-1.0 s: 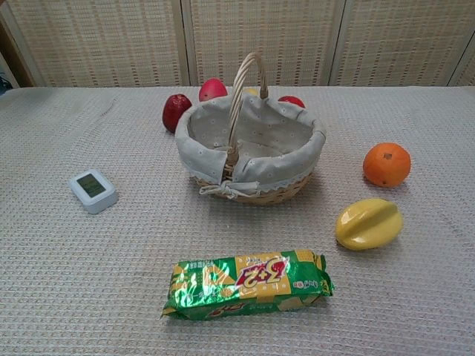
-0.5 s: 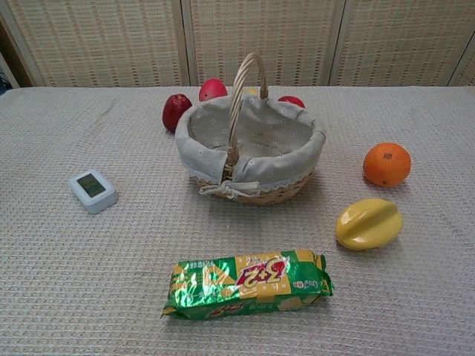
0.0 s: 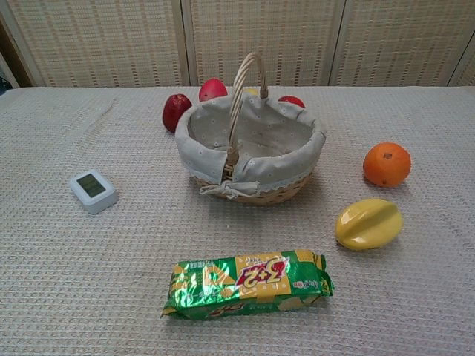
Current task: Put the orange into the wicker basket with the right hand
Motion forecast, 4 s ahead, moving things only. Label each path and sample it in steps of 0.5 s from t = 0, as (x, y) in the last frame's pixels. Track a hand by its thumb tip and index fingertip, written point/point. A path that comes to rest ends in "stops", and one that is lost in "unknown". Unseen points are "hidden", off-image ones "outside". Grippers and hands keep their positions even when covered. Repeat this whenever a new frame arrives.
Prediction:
orange: (387, 165) (387, 165) (387, 165) (379, 166) (382, 139) (345, 104) (299, 110) (228, 148) (225, 152)
right robot hand: outside (425, 187)/(413, 123) (394, 189)/(385, 129) (368, 184)/(364, 128) (363, 155)/(362, 105) (323, 120)/(324, 77) (276, 128)/(275, 90) (283, 127)/(284, 60) (355, 119)/(349, 36)

